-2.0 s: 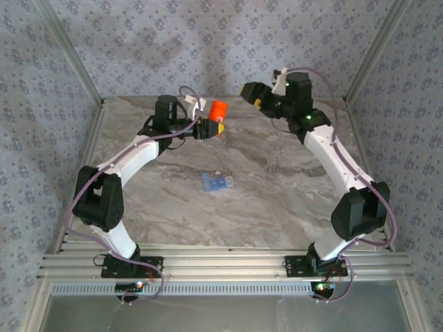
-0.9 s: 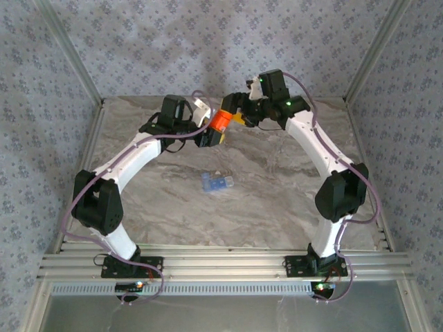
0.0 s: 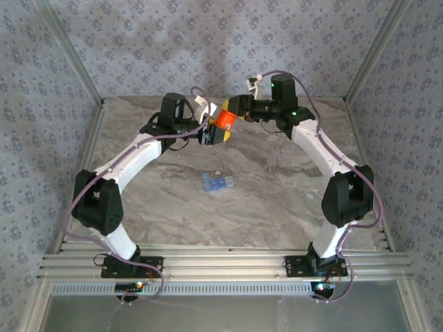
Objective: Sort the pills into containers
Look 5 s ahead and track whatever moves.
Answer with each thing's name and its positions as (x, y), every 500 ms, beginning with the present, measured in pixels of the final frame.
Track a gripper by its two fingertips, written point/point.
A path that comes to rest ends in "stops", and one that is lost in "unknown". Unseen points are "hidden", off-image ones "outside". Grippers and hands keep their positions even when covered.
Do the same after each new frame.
orange pill bottle: (221, 126) (215, 122) (218, 123) (219, 125) (217, 117) (218, 122) (219, 124) stops
orange bottle cap: (230, 111) (222, 107) (226, 110) (227, 112) (224, 103) (226, 108) (228, 112) stops
robot's left gripper: (223, 128)/(228, 133) (215, 125)/(222, 130) (217, 127)/(224, 133) (217, 128)/(223, 134) (219, 120)/(225, 124) (217, 126)/(224, 132) (217, 127)/(225, 134) (217, 128)/(225, 134) (220, 123)/(226, 128) (217, 126)/(225, 132) (218, 127)/(225, 134)
robot's right gripper: (224, 107)/(230, 110) (235, 97)/(244, 108) (222, 101)/(233, 112) (219, 107)/(225, 113) (228, 95)/(235, 104) (235, 99)/(245, 112) (223, 102)/(234, 114) (224, 107)/(230, 114) (225, 102)/(232, 107) (230, 93)/(240, 103) (225, 102)/(236, 113)

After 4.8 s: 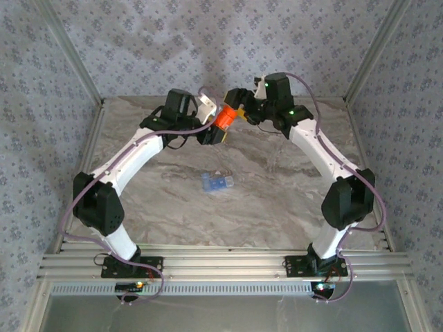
robot's right gripper: (225, 100)/(237, 111) (221, 105)/(230, 114) (222, 107)/(229, 112) (228, 93)/(237, 101) (234, 95)/(244, 106) (225, 107)/(233, 114) (227, 102)/(232, 106) (237, 89)/(244, 99) (233, 100)/(243, 113) (225, 107)/(235, 117) (227, 108)/(233, 114)

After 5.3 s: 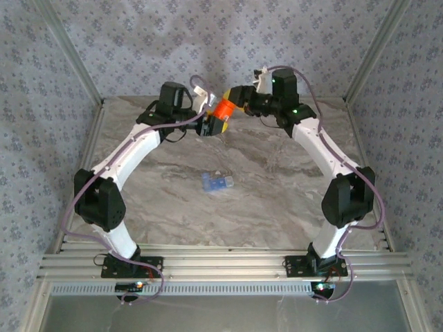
orange pill bottle: (220, 116) (224, 109) (224, 114) (225, 116) (224, 117) (224, 113) (224, 111) (220, 114) (215, 119) (206, 136) (194, 160)
orange bottle cap: (229, 102) (231, 93) (233, 100) (234, 104) (235, 104) (233, 100) (235, 95) (232, 113) (229, 137) (229, 143) (229, 144)
robot's left gripper: (219, 120)/(226, 125) (224, 112)/(229, 116) (221, 116)/(228, 122) (222, 121)/(229, 128) (222, 120)/(229, 127) (223, 117)/(229, 123) (225, 116)/(231, 122) (219, 117)/(227, 124) (213, 122)/(221, 128) (204, 140)/(212, 146) (192, 163)/(202, 167)
robot's right gripper: (226, 96)/(232, 101) (229, 87)/(234, 89) (232, 83)/(243, 92) (229, 92)/(240, 103) (228, 99)/(234, 106) (229, 93)/(235, 97) (232, 89)/(240, 94) (243, 90)/(253, 102) (248, 111)/(258, 124) (239, 134)/(252, 143) (227, 163)/(243, 166)

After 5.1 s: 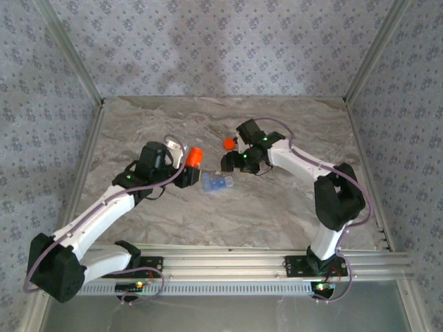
orange pill bottle: (192, 165) (191, 173) (190, 181) (193, 188) (196, 192) (199, 193) (201, 192) (199, 194) (198, 195) (197, 194) (197, 191)
robot's left gripper: (189, 168)/(199, 172) (184, 179)/(194, 182) (185, 187)/(195, 190) (189, 195)/(199, 198) (192, 199)/(202, 202) (195, 199)/(204, 202) (196, 200)/(205, 203) (194, 199)/(204, 201) (193, 201)/(203, 203) (193, 199)/(202, 201) (192, 197)/(202, 199)
robot's right gripper: (225, 169)/(240, 171) (219, 178)/(234, 175) (222, 180)/(239, 176) (231, 175)/(247, 175) (229, 172)/(245, 172) (225, 175)/(241, 174) (226, 180)/(241, 179) stops

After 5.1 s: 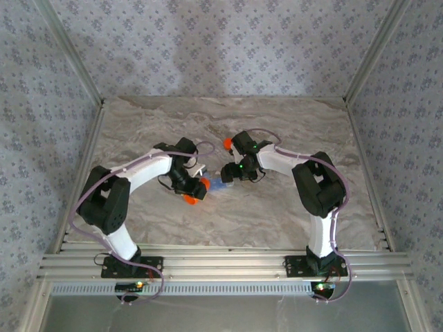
orange pill bottle: (197, 191) (197, 190) (197, 190) (196, 191) (196, 191) (196, 190) (196, 190) (198, 190) (198, 190) (198, 188) (199, 180)

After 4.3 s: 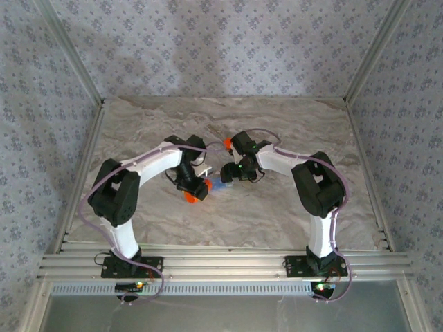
orange pill bottle: (198, 191) (199, 183) (199, 176) (200, 168) (205, 129) (208, 101) (205, 94) (202, 96) (197, 98) stops
robot's left gripper: (191, 195)/(201, 200) (192, 194)/(201, 198) (194, 192)/(203, 196) (196, 170)/(205, 175) (197, 128)/(209, 135) (200, 99)/(212, 106) (199, 94)/(211, 102) (194, 98)/(207, 105) (190, 100)/(203, 107) stops
robot's right gripper: (225, 180)/(240, 179) (225, 179)/(241, 179) (226, 172)/(242, 173) (238, 158)/(253, 162) (240, 147)/(255, 151) (226, 140)/(243, 139) (225, 145)/(241, 142) (220, 147)/(235, 143) (221, 147)/(235, 143) (222, 144)/(236, 140) (222, 145)/(232, 143)

